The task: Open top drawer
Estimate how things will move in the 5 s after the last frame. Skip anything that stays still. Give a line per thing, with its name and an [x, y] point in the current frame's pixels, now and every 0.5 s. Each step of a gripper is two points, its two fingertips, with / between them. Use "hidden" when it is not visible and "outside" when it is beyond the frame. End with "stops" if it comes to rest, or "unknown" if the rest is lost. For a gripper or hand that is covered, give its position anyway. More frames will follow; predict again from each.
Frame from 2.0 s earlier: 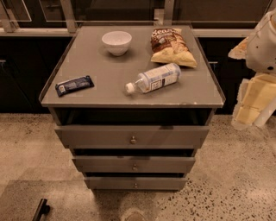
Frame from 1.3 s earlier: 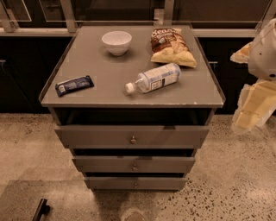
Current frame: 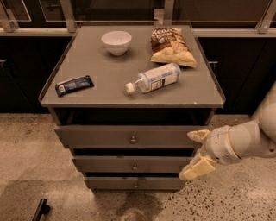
robot gripper: [188, 135]/[181, 177] [183, 147]/[180, 162] [181, 143]/[180, 148] [181, 131]/[180, 135] [180, 122]/[178, 125] [177, 115]/[176, 118] [175, 115]/[173, 118] [175, 118]/[174, 121] [175, 120]/[174, 123] stops

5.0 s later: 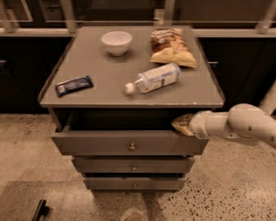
gray top drawer: [132, 125] [132, 127] [132, 130] [132, 133] [132, 135] [132, 138] [132, 141] [132, 144] [132, 146] stops
robot gripper: [173, 121]/[172, 124] [174, 123]/[173, 126] [175, 128]/[174, 131] [175, 132]/[174, 136] [174, 135]/[172, 139] [172, 139]/[171, 142] [173, 141]/[172, 145] [174, 145]/[172, 149] [177, 147]/[176, 150] [184, 133]/[182, 136] [189, 127]/[180, 141]

